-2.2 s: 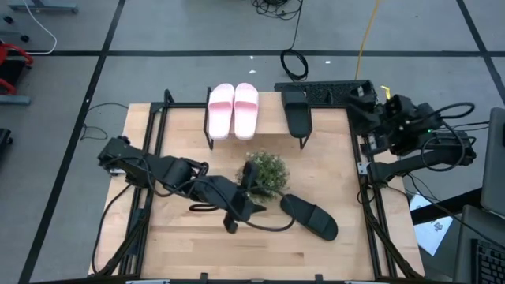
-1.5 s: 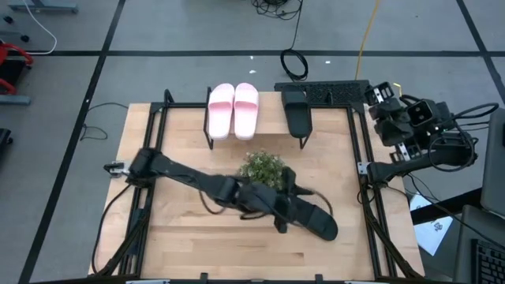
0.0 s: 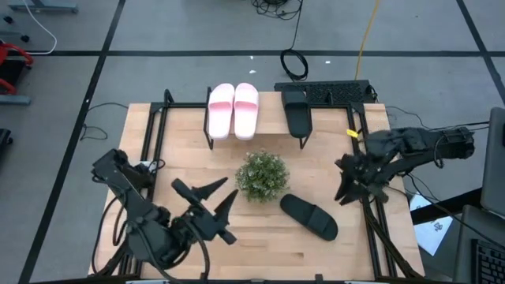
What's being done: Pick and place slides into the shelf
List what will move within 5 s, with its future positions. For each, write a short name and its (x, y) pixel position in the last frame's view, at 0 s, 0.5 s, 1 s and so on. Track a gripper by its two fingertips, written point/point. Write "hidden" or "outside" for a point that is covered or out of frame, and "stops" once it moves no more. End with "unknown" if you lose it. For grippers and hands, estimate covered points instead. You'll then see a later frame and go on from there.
robot's left gripper: (228, 179)/(238, 191) (234, 162)/(244, 173) (236, 154)/(246, 164) (234, 161)/(244, 171) stops
robot's right gripper: (341, 205)/(337, 201) (350, 226)/(347, 221) (339, 225)/(336, 220) (333, 232)/(330, 228) (329, 227)/(326, 222) (332, 228)/(330, 223) (331, 225)/(329, 220) (327, 227)/(325, 222) (328, 228)/(327, 223) (326, 225)/(325, 220) (322, 220)/(321, 215)

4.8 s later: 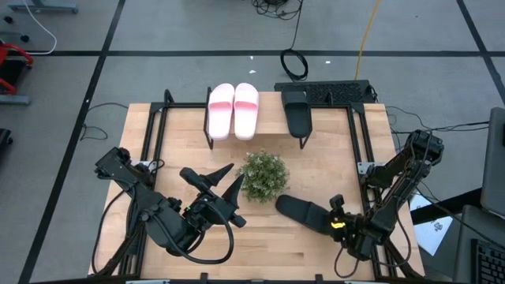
black slide sandal: (305, 215) (303, 213) (300, 207) stops
robot's left gripper: (233, 164)/(243, 174) (233, 164)/(243, 174) (233, 164)/(243, 174) (233, 164)/(244, 174) (233, 164)/(244, 174) (233, 164)/(244, 174) (233, 164)/(244, 174) (233, 164)/(244, 174) (235, 158)/(245, 168) (236, 155)/(246, 165) (237, 150)/(247, 160)
robot's right gripper: (324, 221)/(322, 216) (318, 219)/(317, 214) (315, 213)/(315, 213) (320, 220)/(320, 220) (327, 225)/(327, 225) (337, 241)/(334, 234) (341, 250)/(338, 242) (326, 226)/(324, 218) (327, 236)/(323, 228) (316, 215)/(313, 208) (320, 221)/(317, 214)

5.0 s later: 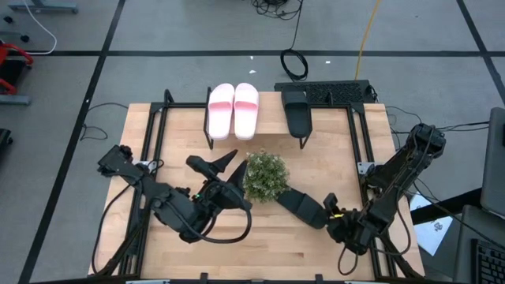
black slide sandal: (299, 206) (299, 205) (298, 205) (297, 204) (297, 204) (296, 204) (297, 204) (305, 209) (312, 214) (322, 220) (320, 219)
robot's left gripper: (237, 150)/(247, 160) (238, 145)/(248, 155) (238, 143)/(248, 152) (239, 141)/(248, 151) (239, 141)/(248, 151) (239, 141)/(248, 151) (239, 141)/(248, 151) (239, 141)/(248, 151) (238, 141)/(248, 151) (242, 143)/(252, 153) (254, 149)/(261, 159)
robot's right gripper: (320, 221)/(317, 214) (319, 216)/(316, 210) (316, 212)/(313, 206) (313, 206)/(311, 201) (313, 213)/(311, 206) (312, 211)/(310, 205) (312, 211)/(310, 205) (311, 206)/(310, 202) (318, 204)/(318, 204) (339, 218)/(339, 218) (333, 210)/(333, 210)

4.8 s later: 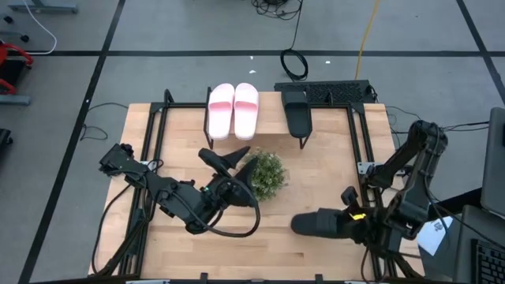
black slide sandal: (327, 224) (309, 211) (299, 207) (294, 207) (284, 213) (274, 219) (269, 219) (266, 220) (264, 220) (261, 218) (259, 216)
robot's left gripper: (249, 146)/(257, 156) (261, 150)/(266, 160) (273, 158)/(276, 167) (269, 190)/(271, 197) (267, 193)/(269, 200) (254, 205)/(257, 210) (238, 188)/(242, 196) (250, 204)/(251, 211) (261, 216)/(259, 222) (262, 209)/(259, 216) (256, 207)/(253, 214)
robot's right gripper: (336, 216)/(336, 216) (326, 198)/(326, 198) (320, 201)/(320, 201) (319, 199)/(319, 199) (303, 201)/(303, 201) (293, 205)/(293, 205) (292, 206)/(292, 206) (290, 210)/(290, 210) (284, 205)/(284, 205) stops

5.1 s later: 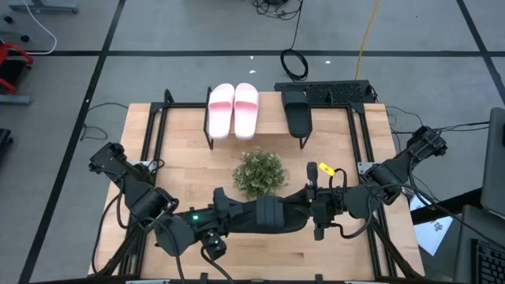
black slide sandal: (259, 215) (253, 216) (252, 215) (250, 205) (251, 169) (254, 113) (257, 94) (264, 82) (272, 89) (269, 77) (276, 85)
robot's left gripper: (256, 208)/(253, 215) (262, 208)/(258, 216) (261, 211)/(261, 212) (255, 201)/(255, 201) (245, 179)/(245, 179) (243, 100)/(243, 100) (242, 86)/(242, 86) (254, 75)/(254, 75) (266, 81)/(266, 81) (261, 70)/(262, 70) (272, 79)/(272, 79)
robot's right gripper: (281, 201)/(281, 201) (274, 205)/(274, 205) (272, 203)/(272, 203) (274, 188)/(275, 187) (291, 160)/(291, 158) (311, 131)/(312, 130) (299, 128)/(300, 127) (312, 109)/(313, 108) (323, 99)/(324, 98) (305, 118)/(306, 117) (304, 113)/(310, 105)

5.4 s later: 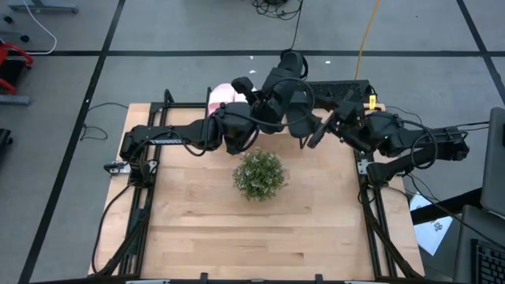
black slide sandal: (282, 92) (279, 96) (277, 93) (278, 90) (282, 90) (282, 89) (282, 89) (282, 89) (285, 90) (288, 95) (290, 100)
robot's left gripper: (275, 84)/(275, 84) (274, 88)/(274, 88) (269, 87)/(269, 87) (269, 83)/(269, 83) (278, 84)/(278, 84) (279, 84)/(279, 84) (279, 84)/(279, 84) (278, 84)/(278, 84) (282, 85)/(282, 85) (294, 99)/(294, 99) (292, 96)/(292, 96)
robot's right gripper: (300, 106)/(309, 96) (317, 79)/(324, 73) (300, 90)/(303, 87) (293, 107)/(291, 106) (290, 109)/(289, 108) (284, 110)/(283, 110) stops

